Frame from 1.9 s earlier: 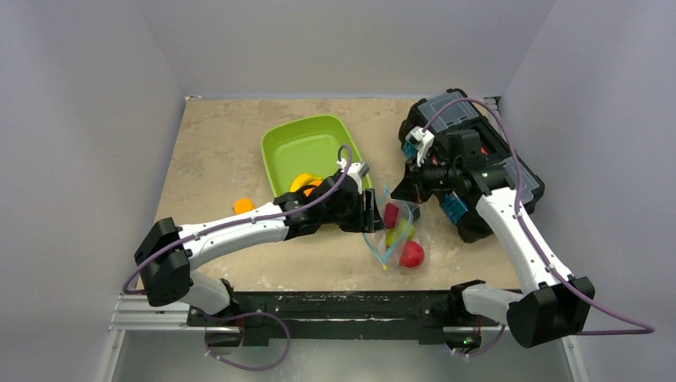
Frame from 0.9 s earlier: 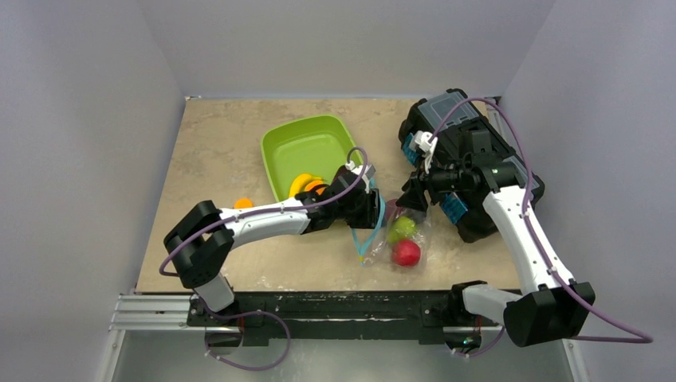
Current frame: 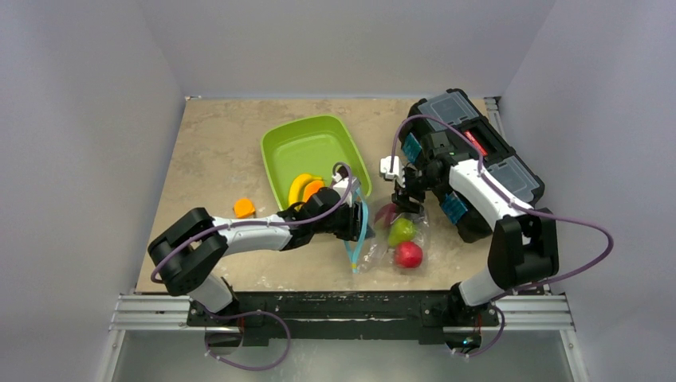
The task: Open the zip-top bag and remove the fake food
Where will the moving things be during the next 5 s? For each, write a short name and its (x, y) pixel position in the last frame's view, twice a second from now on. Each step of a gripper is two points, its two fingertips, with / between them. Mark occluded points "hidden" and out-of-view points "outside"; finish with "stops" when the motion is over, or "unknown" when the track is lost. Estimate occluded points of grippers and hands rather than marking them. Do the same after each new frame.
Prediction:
clear zip-top bag with blue seal: (388, 234) (388, 237) (385, 246) (383, 256) (382, 260) (382, 264) (381, 265) (380, 267) stops
dark red sweet potato: (386, 214) (382, 218) (379, 227) (375, 237) (372, 242) (371, 246) hidden hidden hidden (358, 246) hidden
green pear: (400, 231) (399, 232) (399, 239) (397, 248) (395, 252) (394, 255) (394, 258) stops
red apple: (408, 254) (407, 255) (406, 261) (402, 271) (399, 276) (396, 279) (393, 282) (391, 285) stops
small dark fake fruit: (415, 215) (413, 215) (409, 221) (406, 229) (405, 234) (405, 238) (406, 240) (408, 242) stops
robot's left gripper: (367, 232)/(374, 234) (368, 226)/(375, 231) (366, 230)/(374, 239) (365, 233)/(374, 244) (367, 238)/(377, 249) (362, 241)/(373, 251) (359, 242)/(370, 252) (356, 240)/(368, 251) (339, 248)/(353, 262) (341, 245)/(356, 260) (351, 238)/(366, 253)
robot's right gripper: (395, 210)/(395, 192) (391, 216)/(389, 204) (387, 223)/(387, 221) (383, 233)/(383, 233) (382, 240)/(382, 240) (382, 243)/(382, 243) stops

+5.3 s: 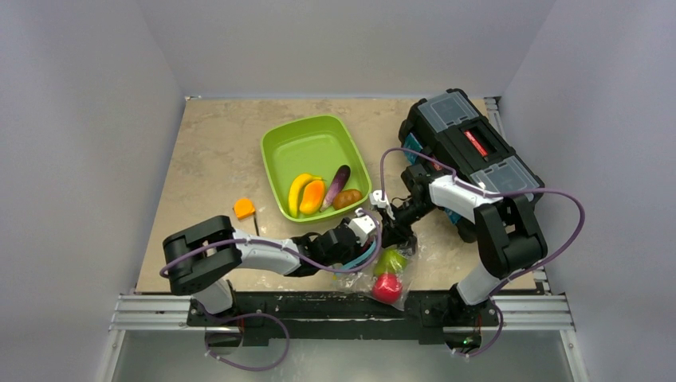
dark red sweet potato: hidden hidden (352, 248) (338, 241) (325, 226) (314, 207) (310, 185) (312, 174) (314, 175) (321, 169) (329, 158)
robot's left gripper: (356, 242)/(370, 257) (357, 245)/(366, 254) (347, 249)/(355, 258) (328, 241)/(337, 250) (312, 230)/(322, 237) (304, 203)/(315, 208) (307, 185)/(318, 187) (311, 173)/(322, 174) (314, 175)/(325, 175) (313, 175)/(329, 174) (306, 168)/(321, 167)
robot's right gripper: (382, 247)/(381, 244) (381, 246)/(380, 244) (384, 244)/(384, 243) (387, 246)/(386, 240) (389, 248)/(387, 240) (392, 248)/(390, 239) (395, 243)/(393, 234) (398, 242)/(397, 232) stops

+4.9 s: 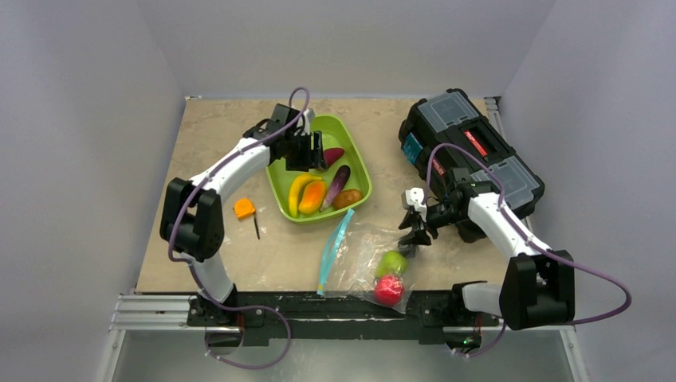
green pear: (392, 264) (392, 264) (392, 264) (392, 264) (390, 263) (388, 260) (384, 257) stops
small dark fake fruit: (408, 247) (408, 245) (408, 245) (407, 245) (405, 245) (401, 241) (395, 237) (392, 234) stops
robot's left gripper: (310, 169)/(326, 168) (297, 186)/(310, 187) (297, 217)/(308, 222) (312, 243)/(320, 247) (325, 252)/(332, 257) (343, 257)/(349, 262) (355, 258)/(362, 266) (361, 257)/(369, 268) (366, 261)/(374, 269) (363, 256)/(368, 262) (360, 268)/(363, 270)
robot's right gripper: (401, 242)/(399, 231) (407, 250)/(403, 234) (412, 263)/(405, 243) (410, 267)/(404, 254) (407, 266)/(404, 259) (402, 259)/(400, 251) (398, 254)/(396, 247) (395, 253)/(394, 247) (394, 250)/(393, 245) (393, 251)/(392, 243) (393, 256)/(391, 245)

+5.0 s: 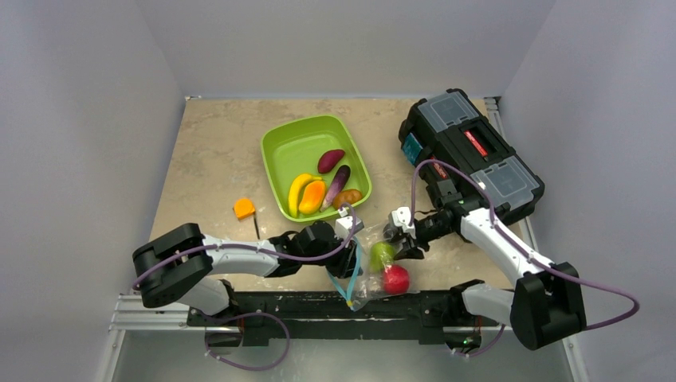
robot's left gripper: (360, 269)/(363, 272) (368, 266)/(371, 269) (372, 264)/(374, 267) (371, 263)/(373, 266) (366, 260)/(372, 265) (365, 261)/(373, 266) (364, 259)/(373, 265) (367, 260)/(375, 266) (370, 259)/(381, 267) (367, 255)/(381, 263) (366, 251)/(383, 260)
robot's right gripper: (394, 258)/(390, 245) (383, 265)/(374, 244) (374, 266)/(367, 253) (369, 258)/(369, 258) (369, 253)/(369, 253) (369, 249)/(368, 246) (386, 247)/(383, 237) (398, 249)/(396, 241) (394, 249)/(393, 245) (390, 250)/(390, 250) (388, 253)/(388, 253)

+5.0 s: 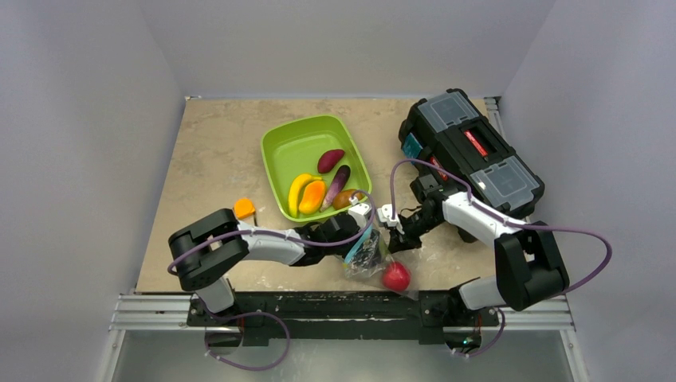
clear zip-top bag with blue seal: (379, 260) (379, 260) (378, 259) (376, 259) (374, 259) (373, 258) (370, 255) (367, 246) (368, 239) (369, 234) (372, 233)
green pear: (378, 247) (376, 246) (371, 244) (365, 243) (361, 242) (361, 242) (364, 239) (349, 222) (324, 195) (308, 175) (311, 173)
red apple: (395, 276) (393, 276) (392, 276) (392, 274) (390, 272) (387, 272) (388, 271) (384, 255) (388, 257) (392, 257) (395, 254)
small dark fake fruit: hidden hidden (396, 238) (393, 238) (390, 237) (389, 239) (390, 239) (387, 230) (390, 226) (393, 223) (395, 221)
robot's left gripper: (366, 251)/(382, 260) (367, 249)/(382, 258) (361, 246)/(375, 257) (354, 248)/(368, 259) (351, 247)/(366, 256) (351, 246)/(365, 254) (355, 241)/(370, 249) (343, 230)/(357, 234) (328, 216)/(340, 212) (303, 182)/(317, 172) (303, 175)/(320, 169)
robot's right gripper: (388, 253)/(388, 253) (387, 253)/(387, 253) (386, 249)/(386, 248) (389, 247)/(388, 244) (390, 253)/(388, 241) (393, 258)/(385, 236) (382, 254)/(379, 242) (383, 239)/(383, 239) (385, 236)/(385, 236) (390, 231)/(390, 231) (392, 230)/(392, 229)

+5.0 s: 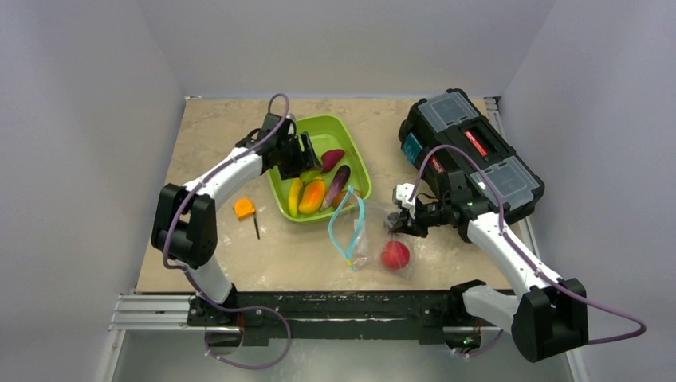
clear zip-top bag with blue seal: (372, 233) (371, 244) (370, 250) (368, 249) (368, 249) (370, 249) (374, 249) (372, 251) (377, 251) (383, 252) (385, 251)
green pear: (311, 173) (322, 168) stops
red apple: (395, 254) (398, 255) (399, 255) (399, 255) (397, 255) (387, 256) (381, 256) (389, 260) (394, 261) (387, 257) (379, 256)
robot's left gripper: (304, 174)/(321, 168) (290, 165)/(317, 158) (299, 194)/(319, 195) (297, 239)/(308, 238) (323, 253)/(329, 253) (346, 259)/(355, 260) (359, 260)/(371, 261) (366, 258)/(372, 258) (372, 257)/(374, 257) (372, 254)/(373, 255) (366, 257)/(377, 261)
robot's right gripper: (392, 230)/(392, 229) (393, 233)/(393, 229) (394, 238)/(394, 229) (405, 256)/(400, 238) (410, 262)/(404, 247) (402, 251)/(401, 248) (395, 249)/(395, 249) (395, 255)/(392, 241) (398, 261)/(393, 245) (401, 257)/(400, 250) (398, 256)/(398, 255)

